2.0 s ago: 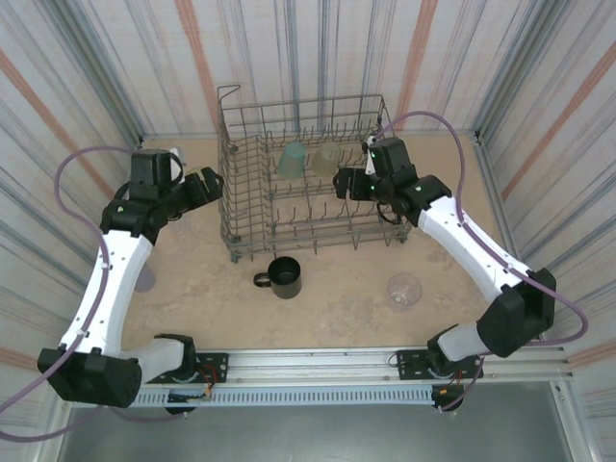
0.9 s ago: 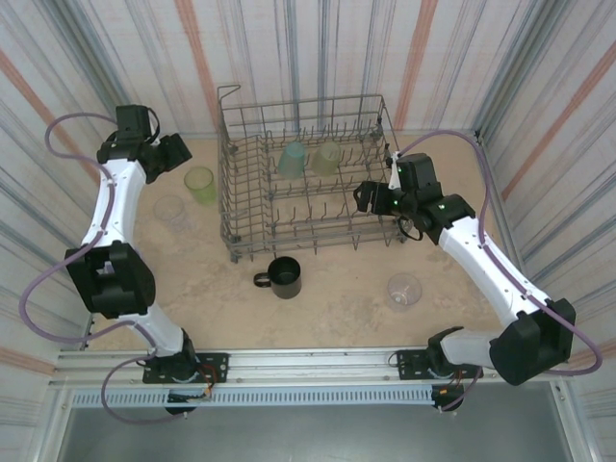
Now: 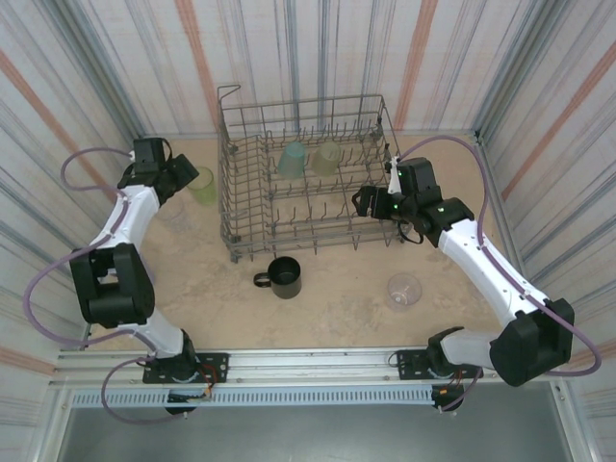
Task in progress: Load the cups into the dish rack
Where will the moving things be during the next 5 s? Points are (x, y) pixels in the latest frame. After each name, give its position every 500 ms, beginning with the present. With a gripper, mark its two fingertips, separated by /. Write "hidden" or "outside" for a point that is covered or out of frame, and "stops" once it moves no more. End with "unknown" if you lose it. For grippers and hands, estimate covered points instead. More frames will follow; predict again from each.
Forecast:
translucent green cup: (201, 186) (201, 186) (201, 186) (203, 179) (201, 176) (193, 175) (187, 170) (188, 166) (190, 164) (192, 161) (201, 156)
robot's left gripper: (168, 188)/(191, 169) (172, 191)/(192, 175) (176, 184)/(195, 170) (183, 184)/(196, 175) (187, 181)/(188, 180) (177, 183)/(178, 182) (174, 180)/(175, 180) (174, 179)/(174, 179) (177, 180)/(177, 180) (181, 175)/(181, 174) (186, 169)/(186, 168)
robot's right gripper: (354, 199)/(386, 202) (354, 199)/(385, 202) (352, 201)/(384, 204) (352, 199)/(383, 203) (352, 197)/(383, 200) (353, 197)/(384, 201) (354, 197)/(386, 201) (348, 200)/(379, 204) (339, 204)/(369, 208) (330, 194)/(360, 198) (317, 187)/(345, 193)

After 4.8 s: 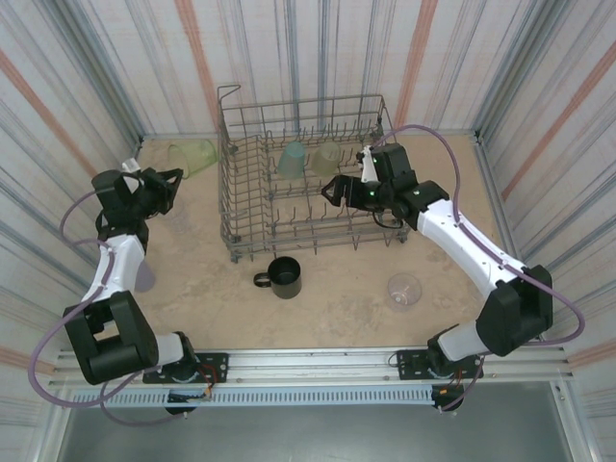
translucent green cup: (192, 158) (213, 153) (248, 151) (276, 150) (291, 149) (297, 149) (304, 149) (314, 151) (321, 158) (331, 161) (343, 154)
robot's left gripper: (181, 172)/(181, 172) (200, 167)/(200, 166) (235, 163)/(235, 162) (259, 159)/(260, 158) (275, 157)/(275, 157) (285, 158)/(285, 157) (285, 163)/(287, 155) (275, 168)/(284, 154) (249, 172)/(264, 155) (230, 177)/(248, 160) (223, 180)/(242, 163)
robot's right gripper: (324, 192)/(352, 197) (310, 183)/(336, 190) (304, 166)/(322, 176) (300, 151)/(310, 163) (300, 140)/(305, 155) (302, 135)/(303, 149) (307, 135)/(306, 149) (316, 135)/(317, 149) (322, 144)/(332, 154) (330, 147)/(346, 154) (340, 136)/(361, 140)

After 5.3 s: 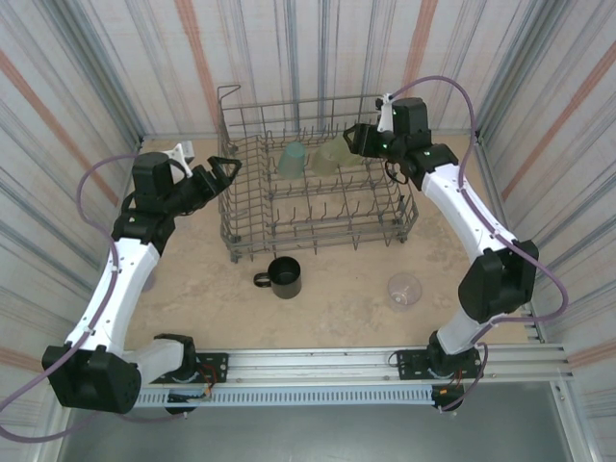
translucent green cup: (349, 150) (359, 148) (365, 145) (364, 146) (362, 151) (361, 155) stops
robot's left gripper: (219, 182)/(239, 164) (214, 179)/(235, 161) (209, 179)/(231, 161) (205, 179)/(227, 161) (202, 179)/(224, 160) (203, 179)/(224, 161) (201, 177)/(222, 158) (202, 176)/(223, 157) (200, 174)/(221, 156) (198, 181)/(220, 162) (202, 197)/(226, 180)
robot's right gripper: (346, 134)/(369, 137) (353, 133)/(378, 134) (358, 130)/(382, 131) (354, 128)/(378, 128) (353, 136)/(376, 136) (350, 142)/(372, 142) (347, 143)/(369, 142) (341, 143)/(367, 144) (342, 140)/(371, 144) (350, 141)/(379, 145) (357, 153)/(387, 159)

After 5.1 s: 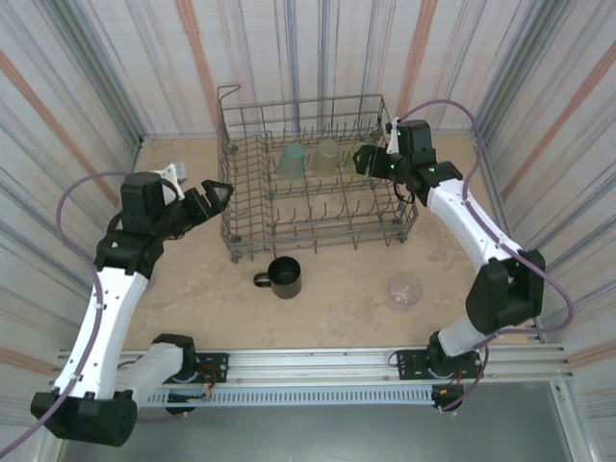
black mug: (283, 277) (283, 277) (283, 277) (283, 277) (283, 277) (283, 277) (284, 276) (285, 275) (286, 273) (294, 261) (300, 246)
robot's left gripper: (207, 204)/(231, 189) (219, 242)/(246, 234) (238, 262)/(267, 260) (249, 266)/(269, 266) (259, 266)/(275, 266) (262, 268)/(278, 268) (270, 263)/(280, 265) (276, 263)/(278, 263) (270, 268)/(272, 268) (274, 256)/(277, 256) (281, 242)/(283, 242)
robot's right gripper: (355, 157)/(386, 162) (350, 198)/(383, 198) (356, 227)/(388, 226) (356, 236)/(388, 236) (349, 237)/(382, 237) (349, 236)/(382, 236) (347, 236)/(380, 236) (347, 234)/(379, 234) (347, 234)/(380, 234) (346, 234)/(378, 234) (343, 224)/(374, 225)

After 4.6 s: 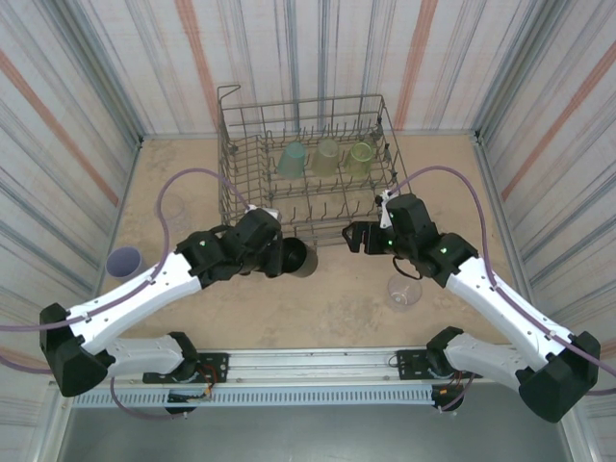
black mug: (295, 258) (301, 243) (296, 218) (292, 186) (291, 158) (298, 141) (304, 137) (308, 141) (311, 141) (317, 145) (321, 146)
robot's left gripper: (276, 253)/(278, 253) (281, 238)/(283, 239) (273, 214)/(276, 214) (266, 189)/(268, 189) (275, 163)/(276, 161) (282, 152)/(282, 150) (289, 143)/(289, 141) (293, 150)/(293, 149) (294, 150)/(294, 149) (300, 154)/(300, 153) (306, 153)/(306, 151)
robot's right gripper: (344, 233)/(376, 232) (344, 220)/(375, 221) (341, 202)/(371, 204) (349, 178)/(375, 182) (336, 167)/(353, 166) (333, 156)/(341, 159) (332, 145)/(334, 153) (325, 137)/(325, 144) (323, 138)/(327, 144) (325, 139)/(329, 147) (322, 139)/(321, 145)

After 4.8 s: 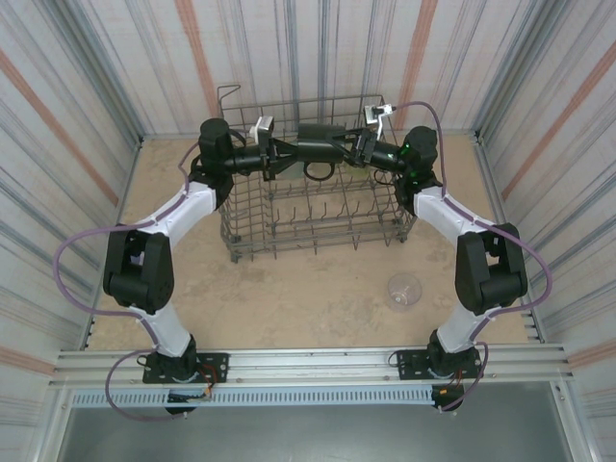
black mug: (321, 146) (321, 146) (321, 146) (320, 152) (305, 151) (293, 157) (291, 164) (289, 172) (286, 185) (284, 192) (282, 192)
robot's left gripper: (306, 154)/(306, 153) (307, 151)/(307, 150) (305, 153)/(305, 151) (280, 151)/(281, 142) (246, 158)/(251, 148) (219, 164)/(235, 146) (192, 177)/(211, 157) (189, 183)/(208, 163) (193, 188)/(211, 168) (196, 194)/(214, 175) (197, 192)/(214, 173)
robot's right gripper: (325, 137)/(326, 144) (321, 139)/(320, 145) (320, 141)/(320, 146) (317, 145)/(321, 154) (301, 144)/(312, 152) (283, 152)/(306, 154) (276, 166)/(302, 163) (278, 171)/(305, 167) (275, 183)/(300, 179) (274, 189)/(299, 185) (272, 188)/(297, 184)

